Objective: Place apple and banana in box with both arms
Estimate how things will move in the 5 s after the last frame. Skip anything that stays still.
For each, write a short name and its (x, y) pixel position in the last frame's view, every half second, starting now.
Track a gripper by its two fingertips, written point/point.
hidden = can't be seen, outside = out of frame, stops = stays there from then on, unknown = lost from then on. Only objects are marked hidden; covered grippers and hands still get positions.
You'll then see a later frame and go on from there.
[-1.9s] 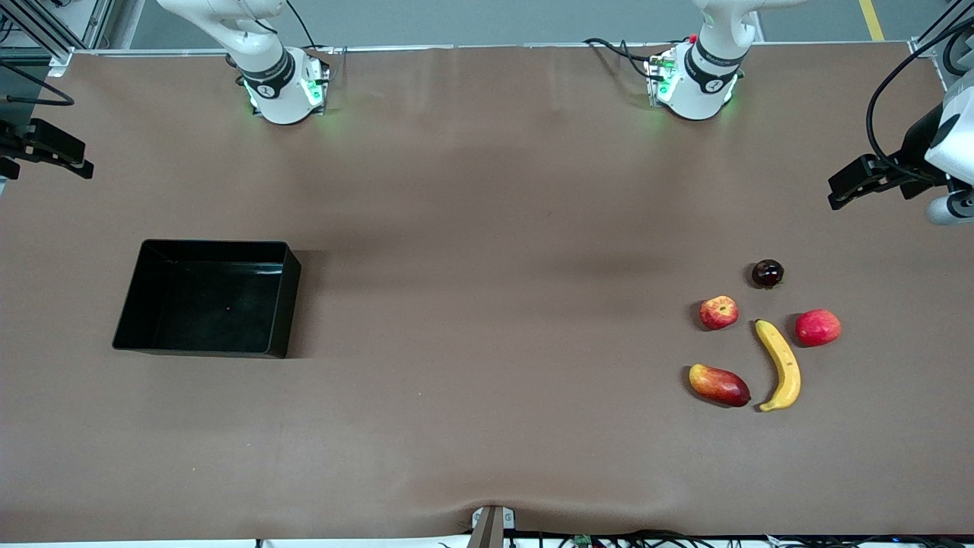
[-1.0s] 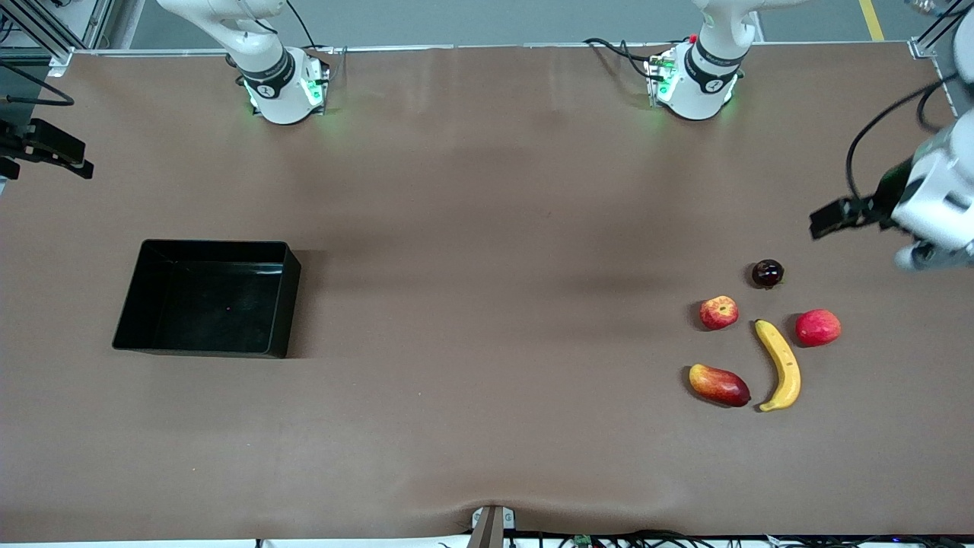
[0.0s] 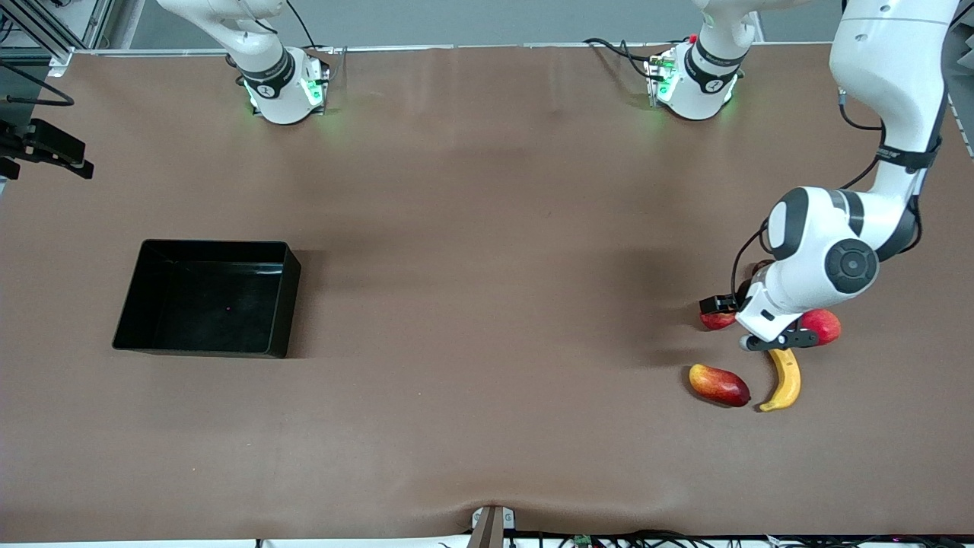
red-yellow apple: (718, 312) (719, 313) (725, 317) (746, 327) (755, 321) (752, 317) (750, 315) stops
robot's left gripper: (706, 311)/(748, 307) (704, 311)/(743, 306) (711, 318)/(739, 315) (731, 326)/(761, 321) (737, 320)/(769, 314) (735, 317)/(767, 310) (734, 314)/(766, 308) stops
robot's right gripper: (21, 173)/(89, 173) (22, 173)/(89, 172) (22, 172)/(89, 171) (16, 171)/(84, 172) (14, 171)/(81, 172) (9, 172)/(76, 173) (24, 177)/(83, 175) (15, 224)/(68, 229) (35, 260)/(83, 270) outside/(38, 254) outside/(23, 239)

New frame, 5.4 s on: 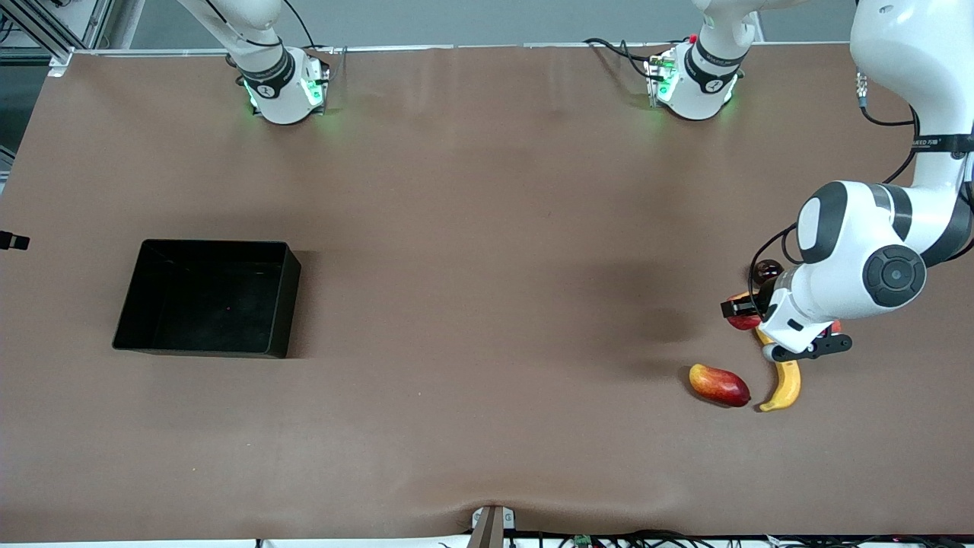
black box: (207, 298) (207, 298) (207, 298) (207, 298) (207, 298) (207, 298) (207, 298) (227, 301) (246, 307) (251, 317) (325, 320)
robot's right gripper: outside/(26, 243) outside/(33, 257) (22, 265)/(64, 274) (77, 279)/(116, 287) (97, 284)/(134, 291) (109, 289)/(146, 295) (114, 290)/(151, 295) (154, 304)/(177, 309) (184, 305)/(186, 306) (179, 305)/(180, 306) (243, 312)/(245, 313)

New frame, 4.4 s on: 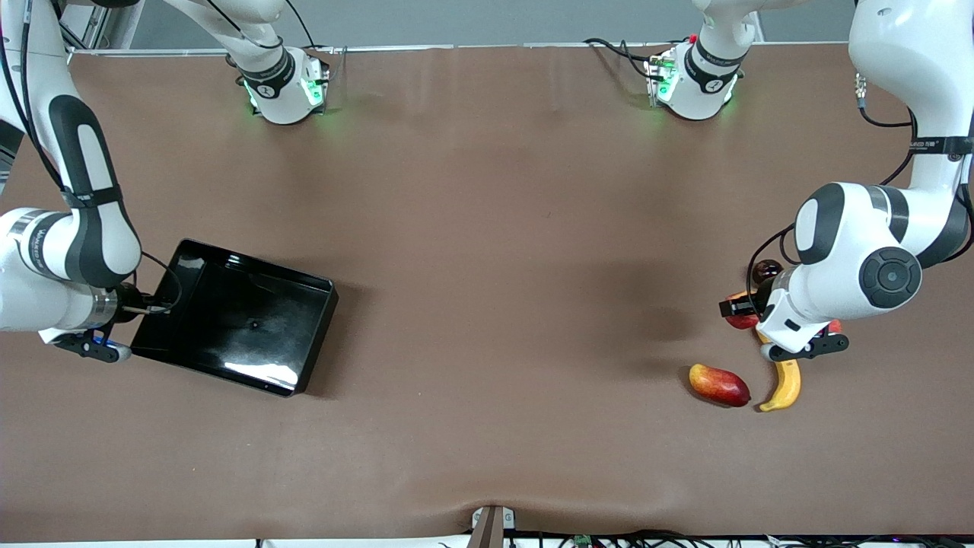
red-yellow apple: (743, 312) (729, 311) (716, 310) (713, 310) (710, 309) (703, 308) (678, 305) (652, 301) hidden hidden hidden
black box: (236, 317) (310, 319) (380, 319) (426, 303) (473, 287) (510, 274) (502, 274) (495, 274) stops
robot's left gripper: (726, 310)/(757, 304) (723, 311)/(754, 305) (699, 309)/(731, 303) (700, 311)/(732, 305) (699, 310)/(731, 303) (688, 308)/(719, 300) (671, 306)/(702, 296) (641, 302)/(671, 289) (587, 299)/(616, 286) (535, 286)/(564, 274) (512, 279)/(538, 268)
robot's right gripper: (173, 303)/(174, 303) (227, 313)/(228, 314) (309, 309)/(310, 309) (357, 308)/(359, 309) (405, 303)/(406, 304) (438, 278)/(440, 278) (410, 287)/(436, 291) (305, 307)/(343, 324) (188, 292)/(224, 315) (111, 260)/(144, 287) (117, 249)/(150, 277)

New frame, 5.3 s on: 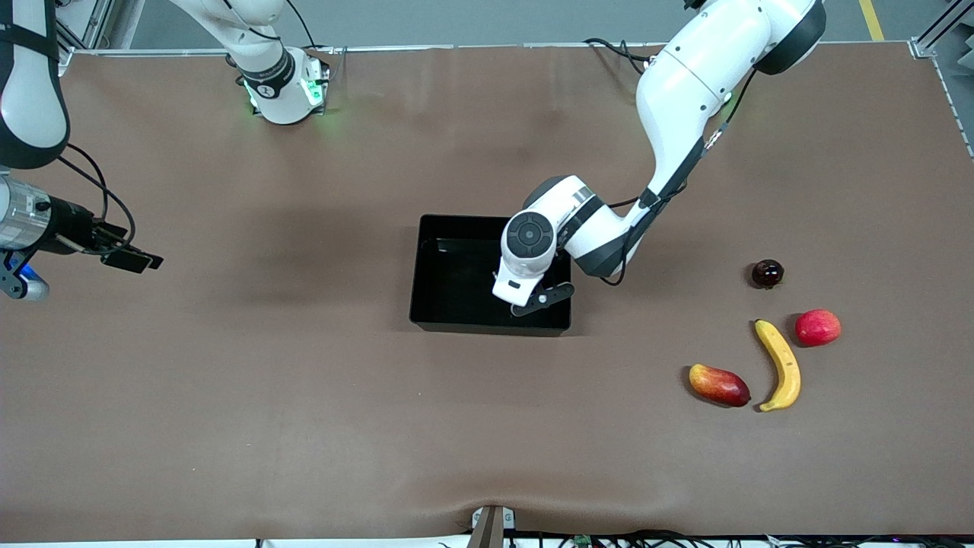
yellow banana: (781, 365) (781, 365) (781, 365) (781, 365) (782, 365) (786, 363) (766, 351) (624, 309) (524, 285) (485, 285) (468, 288)
robot's left gripper: (510, 279)/(537, 268) (542, 311)/(583, 294) (678, 347)/(725, 338) (757, 361)/(804, 356) (765, 361)/(800, 357) (775, 357)/(791, 356) (774, 342)/(793, 340) (616, 298)/(633, 295) (500, 271)/(515, 269) (472, 278)/(487, 278) (465, 287)/(495, 286)
robot's right gripper: (125, 235)/(158, 262) (119, 234)/(151, 261) (102, 213)/(137, 240) (72, 178)/(111, 206) (62, 172)/(101, 201) (61, 171)/(100, 200) (61, 171)/(100, 200) (54, 171)/(92, 200) (71, 175)/(114, 202) (88, 178)/(133, 202) (92, 181)/(137, 206)

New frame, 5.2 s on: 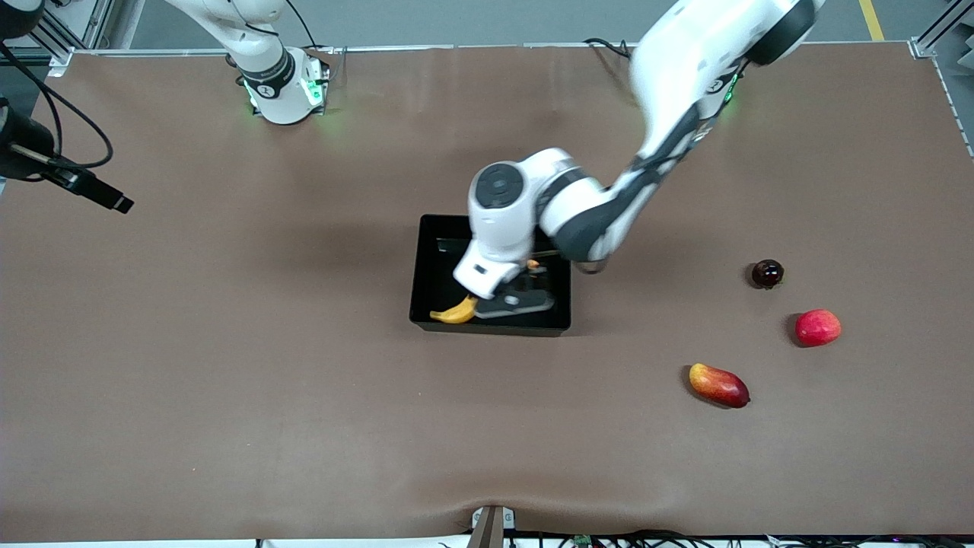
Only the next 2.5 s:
robot's left gripper: (484, 300)/(526, 295) (647, 297)/(705, 287) (776, 252)/(846, 246) (818, 203)/(888, 201) (812, 155)/(880, 155) (820, 161)/(887, 161)

